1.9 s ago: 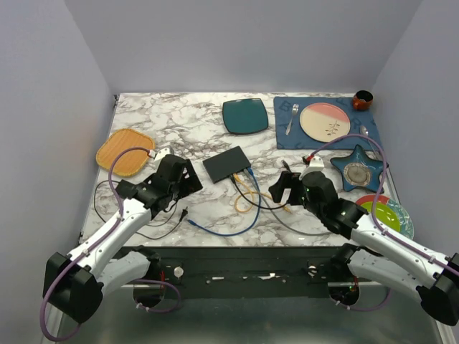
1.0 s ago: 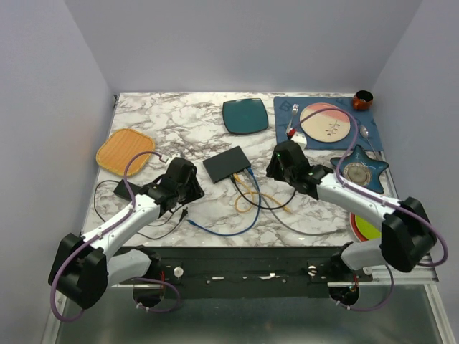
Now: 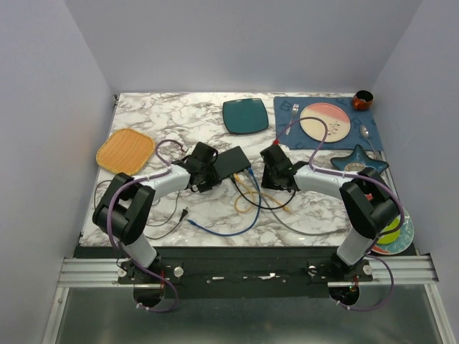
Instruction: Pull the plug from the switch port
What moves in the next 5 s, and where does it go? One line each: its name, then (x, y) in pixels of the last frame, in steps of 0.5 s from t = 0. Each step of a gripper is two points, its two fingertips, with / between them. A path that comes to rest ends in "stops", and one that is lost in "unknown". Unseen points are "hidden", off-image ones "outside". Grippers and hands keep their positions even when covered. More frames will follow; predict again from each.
black ethernet cable: (269, 191) (265, 193) (256, 194) (255, 194) (255, 194) (255, 194) (255, 194) (255, 194) (255, 195) (253, 207) (253, 209)
yellow ethernet cable: (253, 198) (249, 197) (236, 195) (234, 195) (234, 195) (234, 195) (234, 195) (234, 195) (234, 196) (231, 201) (230, 201)
blue ethernet cable: (235, 214) (228, 214) (223, 214) (222, 214) (222, 214) (222, 214) (222, 214) (222, 214) (222, 214) (219, 222) (219, 224)
grey ethernet cable: (288, 216) (283, 217) (273, 219) (271, 219) (271, 219) (271, 219) (271, 219) (271, 219) (271, 220) (266, 232) (265, 234)
robot's left gripper: (211, 187)/(219, 183) (212, 180)/(221, 176) (205, 174)/(214, 169) (194, 172)/(211, 162) (203, 179)/(216, 167) (201, 178)/(211, 167) (199, 190)/(209, 179) (197, 194)/(206, 183) (196, 195)/(206, 184) (196, 196)/(206, 185) (198, 190)/(209, 178)
robot's right gripper: (262, 185)/(264, 185) (253, 189)/(255, 189) (247, 194)/(249, 195) (244, 168)/(265, 169) (247, 142)/(247, 142) (236, 126)/(236, 126) (245, 143)/(245, 143) (244, 137)/(244, 137) (238, 142)/(238, 142) (244, 154)/(244, 154) (249, 140)/(249, 140)

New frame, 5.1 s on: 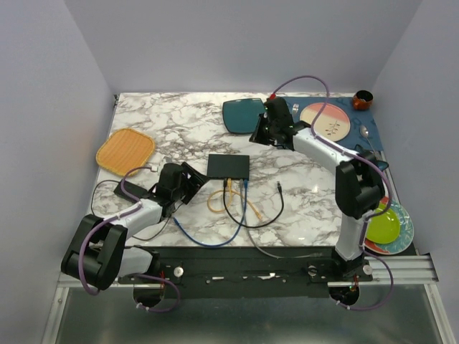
robot's left gripper: (197, 191)/(208, 179) (212, 188)/(222, 178) (219, 185)/(224, 178) (221, 184)/(225, 177) (221, 184)/(225, 178) (222, 184)/(225, 179) (222, 182)/(224, 177) (223, 181)/(225, 177) (223, 182)/(225, 177) (222, 183)/(225, 178) (224, 179)/(224, 179)
robot's right gripper: (250, 141)/(250, 141) (234, 172)/(234, 172) (230, 176)/(230, 176) (229, 176)/(229, 176) (233, 170)/(233, 170) stops

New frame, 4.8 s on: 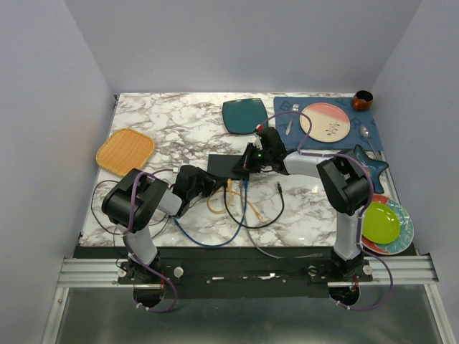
robot's left gripper: (224, 180)/(224, 179) (224, 179)/(224, 179) (224, 179)/(224, 179) (222, 187)/(222, 187) (220, 189)/(223, 184) (218, 188)/(222, 182) (221, 183)/(224, 178) (223, 181)/(226, 177) (224, 180)/(226, 177) (224, 182)/(226, 179) (227, 179)/(227, 179)
robot's right gripper: (234, 169)/(234, 169) (234, 173)/(234, 173) (235, 184)/(235, 184) (233, 181)/(233, 181) (235, 174)/(235, 174) (237, 160)/(237, 160) (235, 164)/(235, 164) stops

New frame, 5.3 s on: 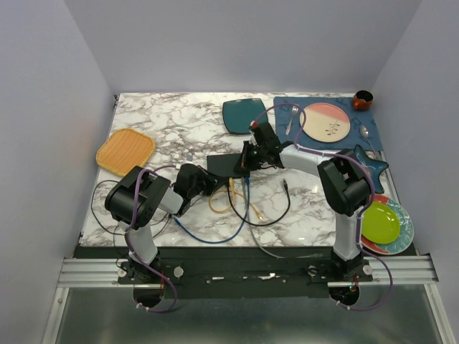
black ethernet cable: (260, 206) (260, 206) (260, 207) (256, 206) (250, 204) (246, 202) (244, 203) (252, 203) (304, 193) (304, 200) (304, 201)
robot's left gripper: (227, 179)/(227, 179) (227, 179)/(227, 179) (226, 180)/(226, 180) (225, 186)/(225, 186) (222, 174)/(222, 174) (217, 168)/(217, 168) (214, 169)/(214, 169) (201, 174)/(211, 167) (191, 185)/(203, 176) (188, 193)/(202, 181) (183, 192)/(197, 178)
robot's right gripper: (234, 170)/(234, 170) (234, 181)/(234, 181) (234, 181)/(234, 181) (232, 177)/(232, 177) (232, 168)/(237, 168) (224, 201)/(235, 195) (223, 213)/(229, 209) (231, 205)/(231, 205) (281, 171)/(282, 171) (264, 170)/(288, 168) (237, 163)/(257, 159)

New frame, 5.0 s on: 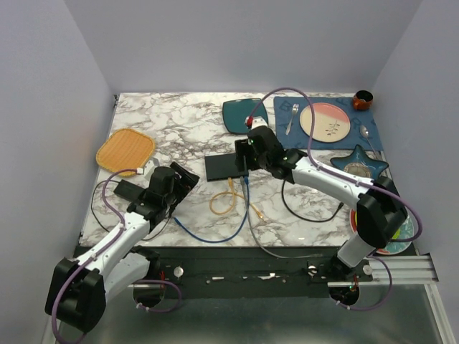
blue ethernet cable: (222, 221) (222, 221) (221, 222) (217, 226) stops
robot's left gripper: (184, 192)/(197, 178) (200, 189)/(210, 178) (211, 189)/(220, 180) (217, 182)/(225, 174) (211, 177)/(221, 167) (220, 187)/(227, 178) (224, 188)/(231, 179) (225, 187)/(231, 179) (226, 188)/(231, 181) stops
robot's right gripper: (237, 161)/(254, 158) (228, 145)/(228, 145) (233, 151)/(233, 151) (240, 159)/(240, 159) (241, 157)/(241, 157) (231, 181)/(231, 181) (231, 182)/(231, 182) (236, 176)/(236, 176) stops

